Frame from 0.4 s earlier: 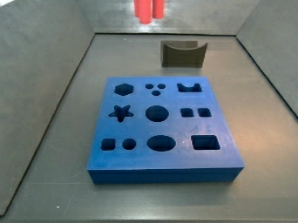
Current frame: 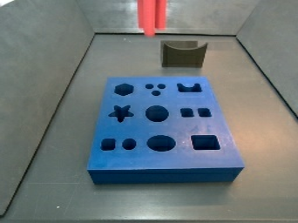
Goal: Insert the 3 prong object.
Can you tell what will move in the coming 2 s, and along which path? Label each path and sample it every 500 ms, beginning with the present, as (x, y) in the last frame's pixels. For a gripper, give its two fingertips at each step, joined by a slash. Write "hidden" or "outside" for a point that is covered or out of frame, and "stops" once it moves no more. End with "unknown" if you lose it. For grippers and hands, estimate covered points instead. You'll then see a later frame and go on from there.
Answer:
red three-prong object: (152, 7) (158, 29) (157, 57) (158, 64) (160, 73)
robot gripper: outside (142, 29)/(177, 25) (142, 59)/(174, 54) (144, 66)/(175, 62) (147, 76)/(175, 71)

